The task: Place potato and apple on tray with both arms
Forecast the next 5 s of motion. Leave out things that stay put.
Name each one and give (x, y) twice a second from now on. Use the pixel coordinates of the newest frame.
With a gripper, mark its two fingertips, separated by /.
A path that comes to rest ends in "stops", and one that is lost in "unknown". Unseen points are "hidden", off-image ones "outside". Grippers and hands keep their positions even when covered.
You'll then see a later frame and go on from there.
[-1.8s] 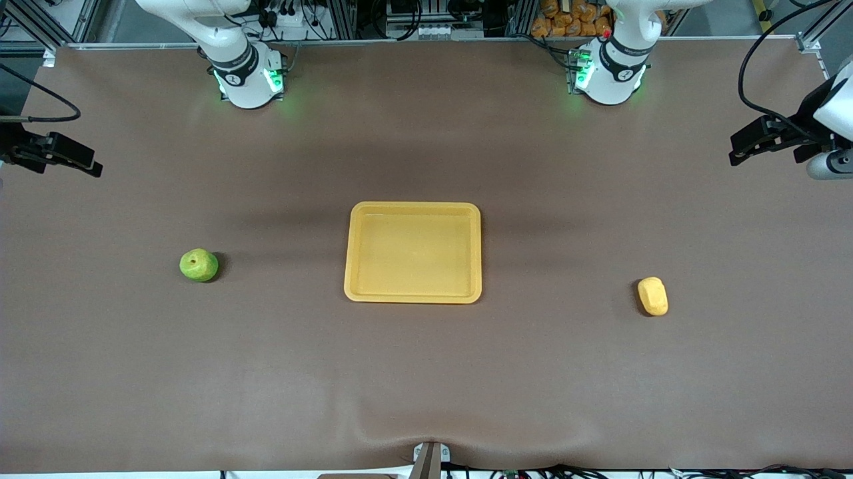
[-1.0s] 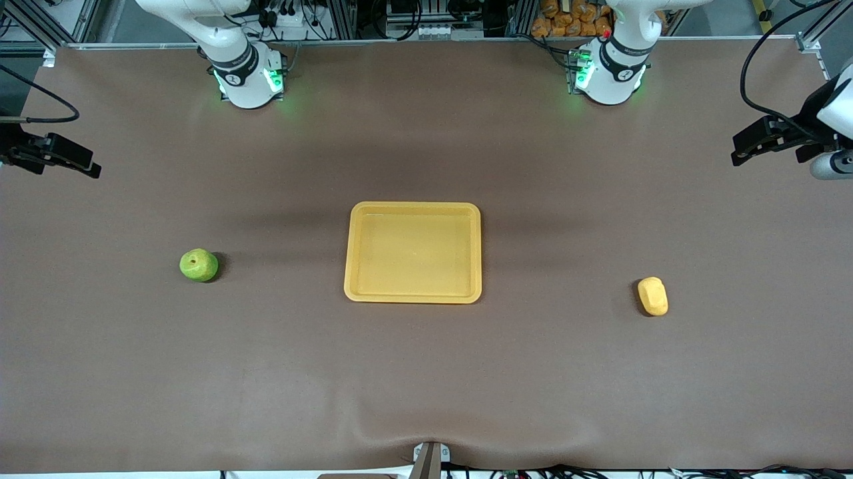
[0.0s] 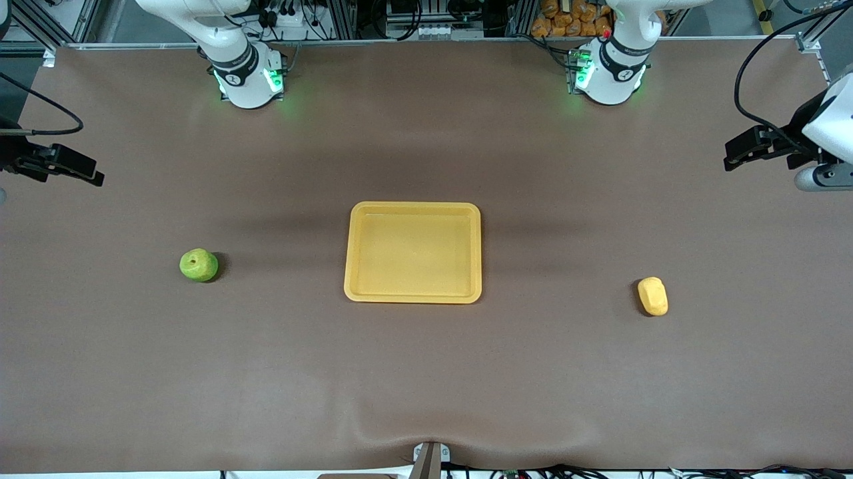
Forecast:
robot's left gripper: (731, 171)/(791, 168) (719, 184)/(777, 183) (705, 226)/(758, 224) (691, 247)/(739, 245) (674, 260)/(719, 258) (668, 275)/(709, 271) (661, 289)/(700, 285) (670, 298)/(707, 291) (661, 306)/(693, 297) (655, 306)/(683, 298) (652, 305)/(678, 298)
robot's right gripper: (49, 177)/(100, 181) (46, 179)/(96, 183) (75, 189)/(123, 192) (78, 190)/(124, 190) (95, 204)/(140, 200) (123, 230)/(163, 218) (161, 248)/(193, 231) (170, 258)/(201, 237) (174, 263)/(205, 242) (180, 267)/(210, 244) (181, 272)/(209, 248)

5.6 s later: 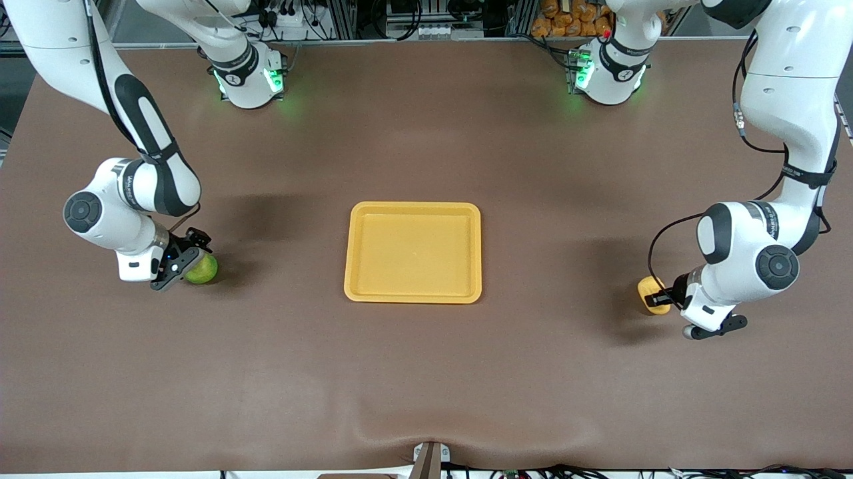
green apple: (200, 266) (200, 267) (200, 267) (218, 267) (258, 264) (292, 257) (319, 253) (339, 250) (360, 246) (371, 247) (371, 247)
yellow potato: (654, 295) (642, 291) (630, 286) (611, 280) (577, 268) (532, 253) hidden hidden hidden hidden hidden
robot's left gripper: (653, 303)/(670, 299) (644, 303)/(661, 299) (632, 297)/(649, 293) (606, 288)/(623, 284) (581, 279)/(599, 276) (537, 265)/(556, 262) (486, 249)/(504, 246) (473, 250)/(491, 248) (459, 250)/(477, 249) stops
robot's right gripper: (180, 275)/(207, 251) (183, 274)/(206, 253) (182, 273)/(203, 251) (199, 280)/(215, 252) (242, 277)/(253, 247) (278, 270)/(286, 239) (318, 262)/(322, 231) (335, 261)/(338, 231) (355, 257)/(356, 227) (362, 261)/(363, 233) (365, 261)/(365, 233)

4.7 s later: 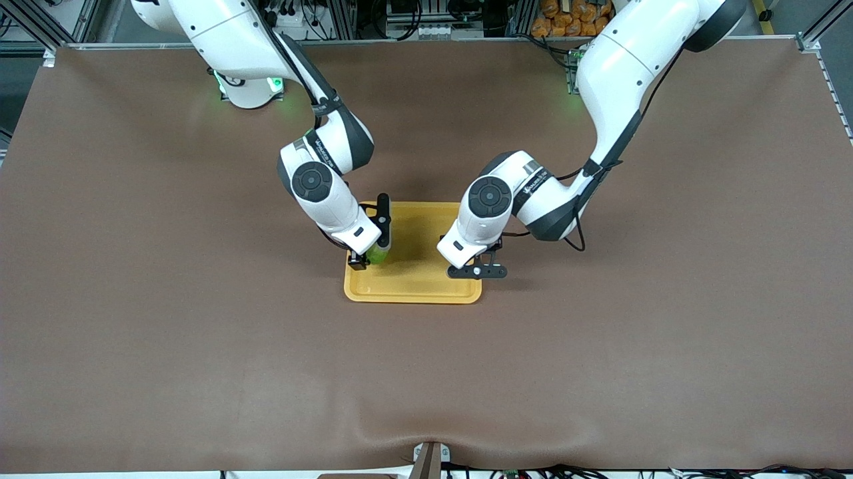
robot's left gripper: (460, 254)/(477, 254) (459, 255)/(476, 255) (455, 253)/(473, 254) (446, 258)/(481, 258) (464, 275)/(503, 273) (508, 287)/(549, 280) (550, 284)/(595, 279) (602, 275)/(650, 271) (635, 256)/(686, 251) (655, 237)/(709, 230) (706, 203)/(764, 198)
robot's right gripper: (365, 262)/(366, 234) (364, 260)/(364, 232) (365, 262)/(365, 229) (362, 260)/(361, 226) (310, 267)/(317, 230) (214, 276)/(239, 238) (143, 236)/(180, 207) (100, 193)/(144, 176) (61, 191)/(110, 177) (49, 210)/(99, 201) (50, 188)/(98, 187)

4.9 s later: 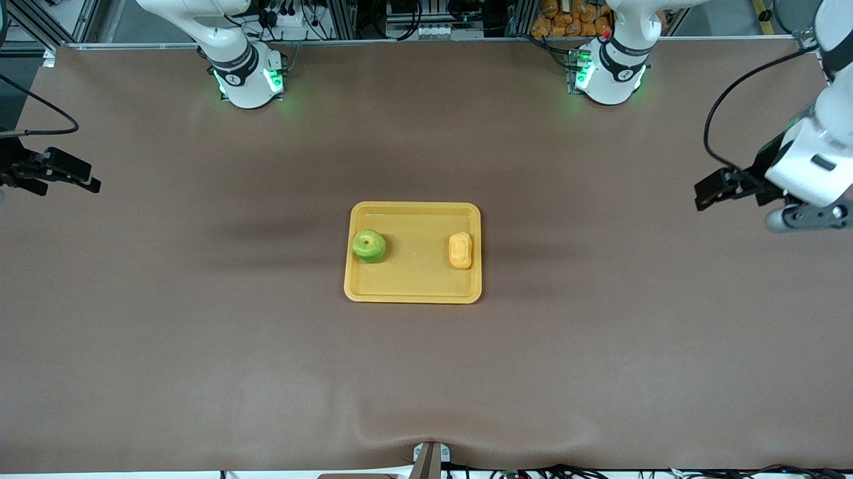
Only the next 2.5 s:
robot's left gripper: (703, 209)/(761, 204) (700, 167)/(759, 162) (715, 143)/(773, 137) (712, 139)/(770, 133) (709, 138)/(767, 133) (704, 141)/(762, 137)
robot's right gripper: (49, 191)/(98, 188) (54, 166)/(101, 168) (61, 158)/(111, 160) stops

